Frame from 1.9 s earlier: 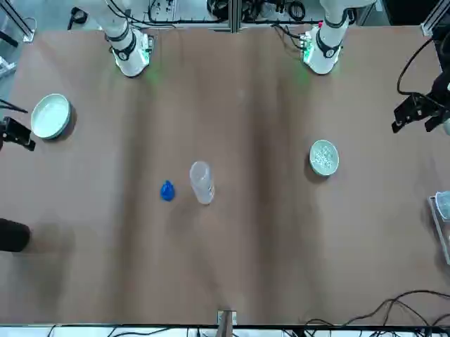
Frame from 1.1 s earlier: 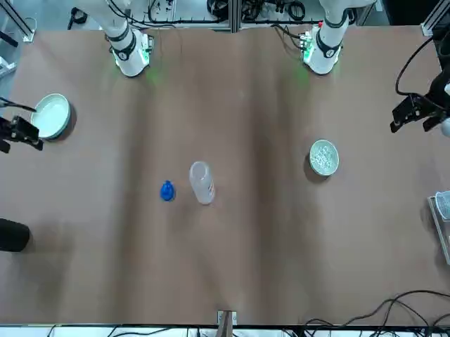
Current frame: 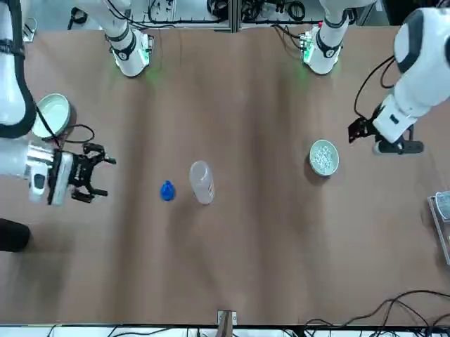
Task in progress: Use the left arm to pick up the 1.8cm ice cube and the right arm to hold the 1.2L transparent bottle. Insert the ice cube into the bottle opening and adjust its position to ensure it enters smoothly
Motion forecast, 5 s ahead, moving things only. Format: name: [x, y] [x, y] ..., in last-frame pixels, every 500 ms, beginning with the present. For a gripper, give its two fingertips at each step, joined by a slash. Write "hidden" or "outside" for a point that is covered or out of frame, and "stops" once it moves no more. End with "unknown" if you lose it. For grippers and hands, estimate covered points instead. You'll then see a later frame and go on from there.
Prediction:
left gripper: [115, 161]/[108, 194] [148, 169]/[146, 202] [181, 168]/[181, 197] [187, 169]/[187, 197] [190, 170]/[192, 198] [193, 171]/[196, 199] stops
right gripper: [350, 143]/[375, 145] [333, 154]/[351, 157] [322, 157]/[337, 160] [318, 157]/[330, 161] [316, 158]/[328, 162] [314, 159]/[326, 164] [317, 161]/[324, 164] stops

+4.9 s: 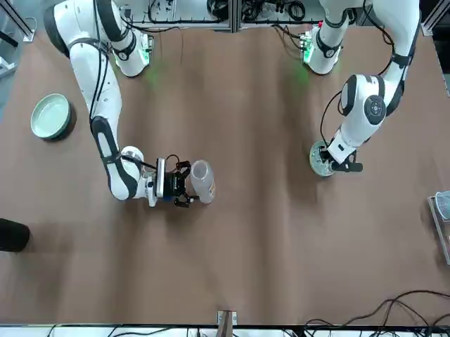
small ice cube: [323, 162] [315, 162] [307, 162] [291, 161] [248, 153] [226, 155] [209, 161] [198, 164] [198, 163] hidden hidden
right gripper: [321, 161]/[326, 163] [313, 161]/[318, 163] [304, 161]/[310, 163] [289, 160]/[294, 161] [246, 152]/[251, 154] [224, 155]/[229, 157] [207, 160]/[212, 162] [196, 163]/[201, 164] [194, 163]/[201, 165] [197, 161]/[209, 165] [209, 156]/[225, 160]

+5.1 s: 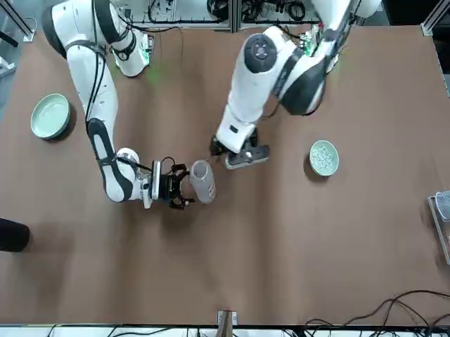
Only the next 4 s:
left gripper: [191, 173]/[195, 200] [184, 174]/[184, 201] [150, 182]/[152, 212] [123, 179]/[117, 207] [97, 176]/[83, 203] [65, 165]/[37, 176] [30, 143]/[0, 137] [39, 147]/[7, 147] [38, 147]/[5, 147]
right gripper: [212, 155]/[228, 159] [274, 149]/[296, 151] [345, 125]/[375, 126] [356, 125]/[388, 126] [368, 124]/[401, 127] [370, 134]/[401, 136] stops

